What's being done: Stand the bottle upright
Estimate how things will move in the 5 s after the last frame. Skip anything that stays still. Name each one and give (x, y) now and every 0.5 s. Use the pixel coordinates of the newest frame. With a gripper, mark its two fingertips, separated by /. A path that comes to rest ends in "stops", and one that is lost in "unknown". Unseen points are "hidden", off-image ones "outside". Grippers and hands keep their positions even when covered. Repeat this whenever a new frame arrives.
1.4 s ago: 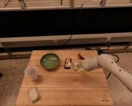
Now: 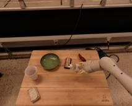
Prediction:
clear plastic bottle with white cap: (78, 68) (79, 68) (80, 68) (81, 68) (82, 68) (82, 68) (83, 68) (83, 68) (83, 69) stops
robot's right gripper: (77, 70)/(77, 69) (77, 70)/(77, 69) (78, 69)/(78, 68) (79, 69)/(79, 68) (80, 68)/(80, 68) (81, 68)/(82, 67) (82, 68)/(82, 67) (82, 68)/(82, 67) (82, 69)/(82, 68) (81, 72)/(84, 65) (81, 75)/(85, 64)

